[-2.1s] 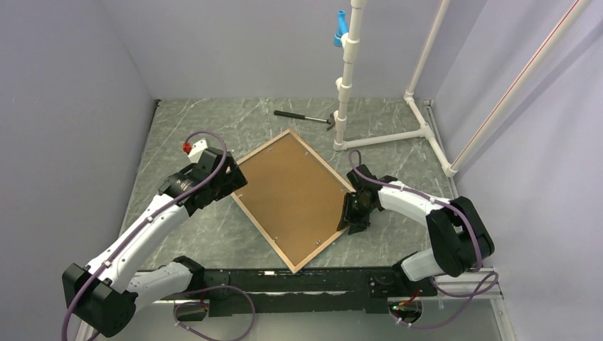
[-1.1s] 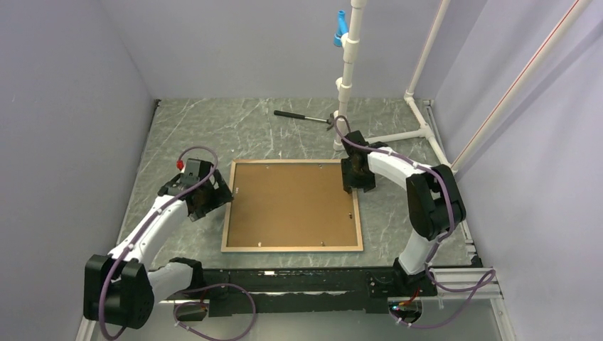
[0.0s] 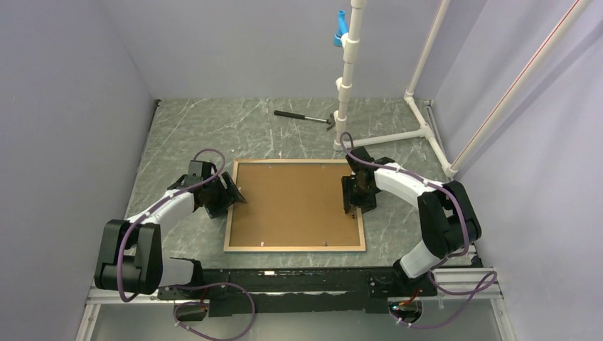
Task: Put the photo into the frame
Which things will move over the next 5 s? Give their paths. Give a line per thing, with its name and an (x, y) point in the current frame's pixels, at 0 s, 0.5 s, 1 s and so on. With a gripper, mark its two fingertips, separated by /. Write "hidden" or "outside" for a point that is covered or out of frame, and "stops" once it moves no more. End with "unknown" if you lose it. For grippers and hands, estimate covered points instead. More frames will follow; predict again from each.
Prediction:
robot's left gripper: (229, 212)/(245, 201) (229, 211)/(245, 201) (229, 212)/(245, 201) (228, 212)/(245, 201) (228, 212)/(245, 201) (228, 212)/(244, 202) (225, 210)/(244, 199) (225, 196)/(242, 190) (233, 188)/(235, 187) stops
robot's right gripper: (346, 212)/(361, 212) (348, 218)/(363, 218) (349, 218)/(364, 218) (360, 218)/(361, 218) (350, 216)/(364, 215) (360, 216)/(361, 215) (346, 208)/(363, 208) (341, 206)/(358, 207) stops

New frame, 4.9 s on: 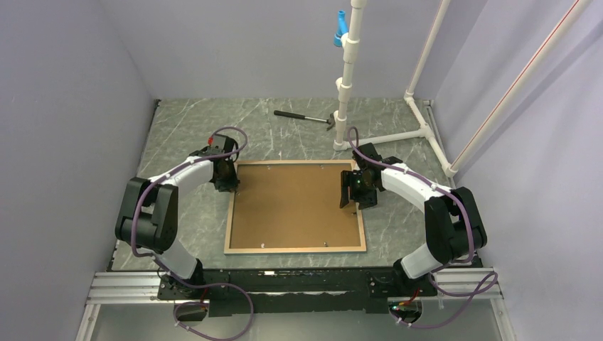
blue wooden picture frame with photo: (296, 205) (296, 205) (296, 205) (296, 205) (287, 202) (285, 201) (284, 196) (282, 190) (279, 185) (274, 180) (268, 175)
robot's left gripper: (231, 190)/(235, 189) (232, 189)/(233, 188) (219, 187)/(244, 181) (225, 182)/(250, 178) (226, 182)/(251, 178) (228, 183)/(253, 181) (250, 189)/(274, 196) (276, 213)/(296, 235) (282, 213)/(296, 234) (276, 213)/(279, 218) (268, 208)/(270, 210)
robot's right gripper: (341, 206)/(358, 207) (341, 206)/(358, 208) (340, 206)/(358, 208) (345, 214)/(366, 217) (334, 213)/(354, 215) (341, 225)/(358, 227) (348, 228)/(350, 228) (349, 213)/(351, 213) (350, 207)/(351, 207) (345, 204)/(347, 204) (333, 184)/(354, 183)

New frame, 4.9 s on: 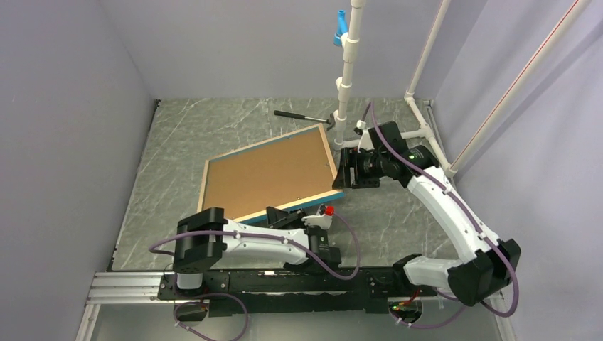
blue wooden picture frame with photo: (269, 175) (265, 177) (262, 179) (258, 182) (255, 187) (255, 189) (259, 190) (261, 200) (264, 207) (264, 213) (264, 216)
robot's left gripper: (269, 209)/(271, 212) (263, 200)/(266, 204) (260, 200)/(263, 204) (260, 201)/(263, 206) (262, 203)/(265, 207) (254, 184)/(273, 202) (253, 172)/(286, 192) (250, 169)/(283, 185) (251, 181)/(280, 191) (243, 197)/(270, 204) (242, 202)/(268, 208)
robot's right gripper: (334, 186)/(352, 186) (332, 170)/(356, 164) (340, 181)/(358, 152) (333, 197)/(338, 162) (316, 196)/(316, 174) (316, 190)/(316, 183) (317, 190)/(318, 183) (318, 166)/(318, 162) (320, 168)/(321, 166) (320, 182)/(324, 183) (322, 191)/(329, 192)

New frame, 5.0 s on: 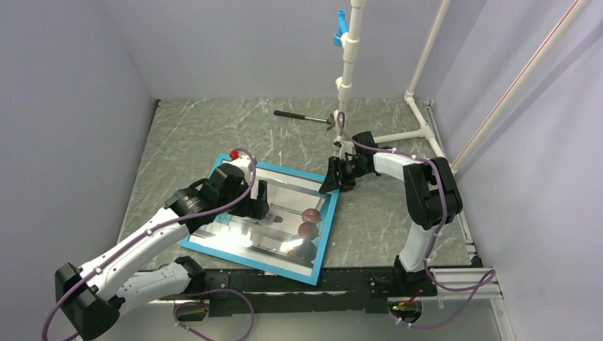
blue wooden picture frame with photo: (264, 216) (264, 217) (264, 217) (264, 217) (264, 217) (262, 215) (264, 211) (268, 205) (273, 199) (275, 194) (275, 193)
robot's left gripper: (242, 202)/(268, 208) (241, 205)/(267, 211) (240, 206)/(266, 211) (244, 211)/(270, 214) (243, 214)/(269, 216) (234, 213)/(261, 214) (204, 216)/(230, 206) (198, 228)/(222, 214) (209, 225)/(223, 216) (225, 221)/(228, 219) (233, 231)/(236, 229)
robot's right gripper: (322, 191)/(330, 192) (338, 178)/(356, 177) (344, 167)/(369, 171) (334, 204)/(358, 207) (323, 217)/(340, 216) (325, 201)/(327, 201) (314, 171)/(320, 168) (324, 184)/(344, 182) (328, 221)/(346, 224) (320, 213)/(338, 217) (314, 204)/(331, 208)

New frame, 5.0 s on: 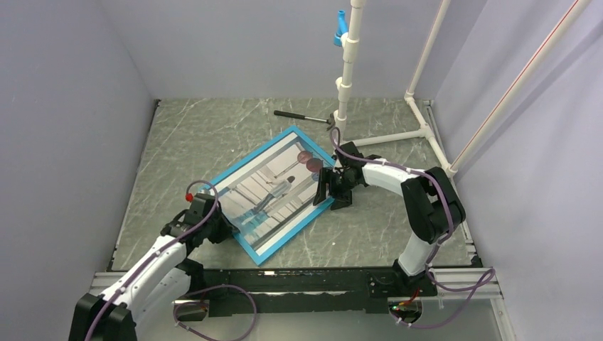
blue wooden picture frame with photo: (275, 193) (273, 196) (268, 197) (263, 197) (260, 198) (263, 197) (263, 197) (275, 188) stops
robot's left gripper: (234, 233)/(237, 231) (238, 252)/(253, 245) (243, 243)/(266, 238) (243, 223)/(270, 217) (214, 213)/(238, 200) (202, 220)/(224, 204) (204, 217)/(225, 204) (225, 213)/(244, 204) (226, 214)/(249, 204) (214, 189)/(238, 182) (214, 171)/(238, 176)
robot's right gripper: (314, 204)/(330, 208) (314, 202)/(328, 205) (313, 202)/(322, 203) (310, 200)/(319, 199) (308, 190)/(316, 188) (315, 187)/(329, 187) (304, 196)/(317, 199) (311, 181)/(324, 185) (313, 180)/(326, 184) (318, 171)/(339, 173) (337, 161)/(361, 162)

